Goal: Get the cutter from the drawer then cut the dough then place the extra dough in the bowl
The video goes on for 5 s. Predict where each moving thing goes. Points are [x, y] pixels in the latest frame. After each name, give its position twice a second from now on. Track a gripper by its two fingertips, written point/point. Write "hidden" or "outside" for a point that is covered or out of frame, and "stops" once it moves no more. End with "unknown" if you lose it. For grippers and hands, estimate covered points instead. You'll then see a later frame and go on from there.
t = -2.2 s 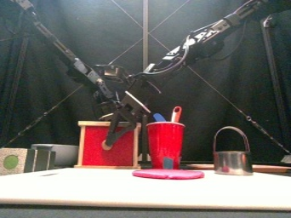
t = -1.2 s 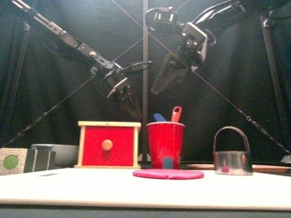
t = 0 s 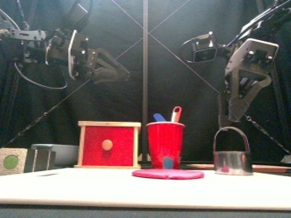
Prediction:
round metal cutter with handle: [233, 154] [233, 154] [209, 137] [168, 122] [163, 137] [164, 141] [165, 144] [166, 147] stops
left gripper: [129, 74]/[127, 79] [125, 82]/[122, 87] [121, 88]/[118, 93] [117, 93]/[114, 98] [110, 103]/[107, 108] [110, 104]/[107, 109] [110, 105]/[107, 109] [112, 102]/[110, 107] [125, 87]/[122, 94] [140, 64]/[138, 76] [147, 82]/[144, 94]
right gripper: [234, 121]/[223, 130] [232, 140]/[226, 142] [205, 119]/[203, 121] [167, 101]/[164, 105] [159, 115]/[156, 119] [160, 119]/[158, 123] [161, 123]/[159, 127] [164, 120]/[162, 125] [171, 92]/[168, 102] [189, 63]/[176, 82] [187, 86]/[177, 100]

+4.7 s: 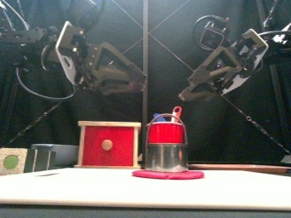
left gripper: [146, 77]/[142, 89] [148, 85]/[145, 97] [146, 116]/[143, 123] [151, 116]/[148, 123] [155, 124]/[151, 130] [160, 131]/[156, 137] [161, 132]/[157, 138] [160, 134]/[156, 140] [159, 136]/[155, 141] [159, 139]/[155, 143] [158, 141]/[155, 144]
right gripper: [189, 81]/[180, 97] [185, 91]/[176, 103] [186, 102]/[182, 115] [177, 117]/[174, 127] [174, 125]/[171, 134] [176, 126]/[174, 136] [176, 131]/[174, 139] [174, 134]/[173, 140] [173, 135]/[173, 139] [174, 139]/[176, 142] [174, 141]/[177, 143]

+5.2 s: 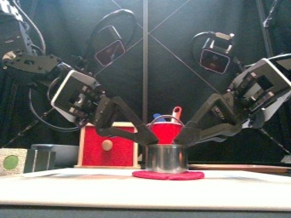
round metal cutter with handle: [167, 148] [168, 149] [167, 150] [166, 151] [166, 151] [166, 152] [166, 152] [166, 152] [166, 151] [164, 150] [159, 148]
left gripper: [158, 141]/[155, 144] [161, 143]/[156, 146] [159, 145]/[155, 147] [159, 146]/[155, 148] [159, 147]/[155, 149] [159, 147]/[155, 149] [159, 147]/[155, 149] [159, 147]/[155, 149] [160, 146]/[155, 149] [158, 146]/[154, 148] [153, 145]/[149, 148]
right gripper: [174, 141]/[177, 143] [175, 143]/[178, 146] [174, 144]/[177, 147] [173, 145]/[175, 148] [172, 146]/[175, 148] [172, 146]/[175, 148] [172, 146]/[175, 149] [171, 147]/[174, 149] [164, 147]/[167, 148] [161, 145]/[164, 147] [164, 139]/[163, 144]

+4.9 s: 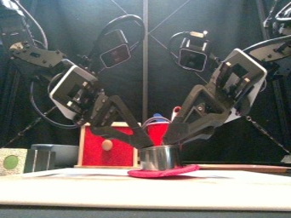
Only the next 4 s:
left gripper: [153, 145]/[149, 148] [152, 145]/[147, 148] [148, 141]/[143, 145] [143, 137]/[139, 142] [139, 143]/[135, 148] [136, 156]/[130, 160] [135, 161]/[129, 166] [135, 167]/[130, 170] [136, 167]/[130, 170]
right gripper: [164, 140]/[163, 144] [163, 137]/[163, 142] [163, 133]/[162, 140] [163, 129]/[161, 139] [162, 126]/[160, 137] [161, 123]/[159, 136] [159, 123]/[157, 135] [152, 118]/[153, 132] [153, 126]/[153, 132]

